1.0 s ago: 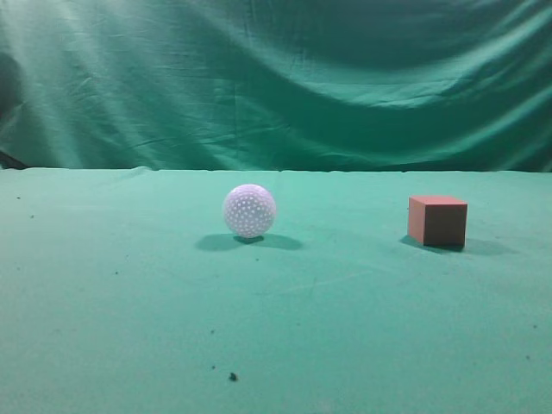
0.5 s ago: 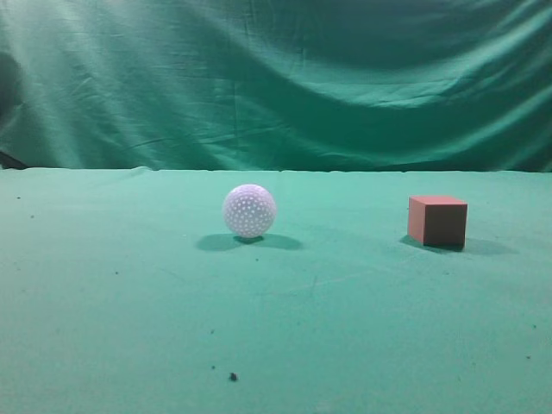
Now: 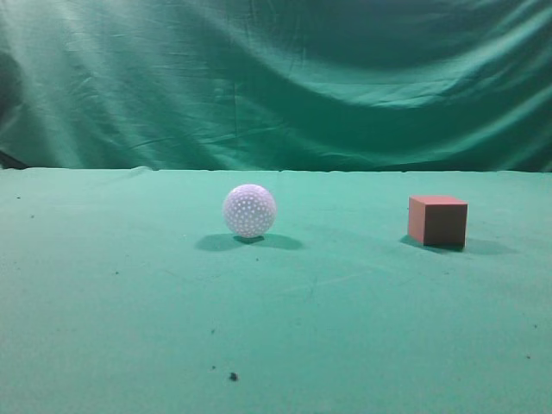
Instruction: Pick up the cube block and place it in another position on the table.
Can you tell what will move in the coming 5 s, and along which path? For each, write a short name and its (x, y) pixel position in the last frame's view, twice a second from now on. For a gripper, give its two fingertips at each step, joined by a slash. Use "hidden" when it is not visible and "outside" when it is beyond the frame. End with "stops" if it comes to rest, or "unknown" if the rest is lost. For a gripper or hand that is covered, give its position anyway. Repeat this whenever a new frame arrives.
red cube block: (437, 221) (437, 221) (437, 221) (437, 221) (437, 221) (428, 213) (445, 144) (472, 172) (469, 191) stops
black robot gripper: outside outside outside outside (407, 205)/(511, 197) (408, 216)/(482, 209) (434, 159)/(477, 153) (460, 184)/(499, 182) (440, 180)/(512, 177) outside outside

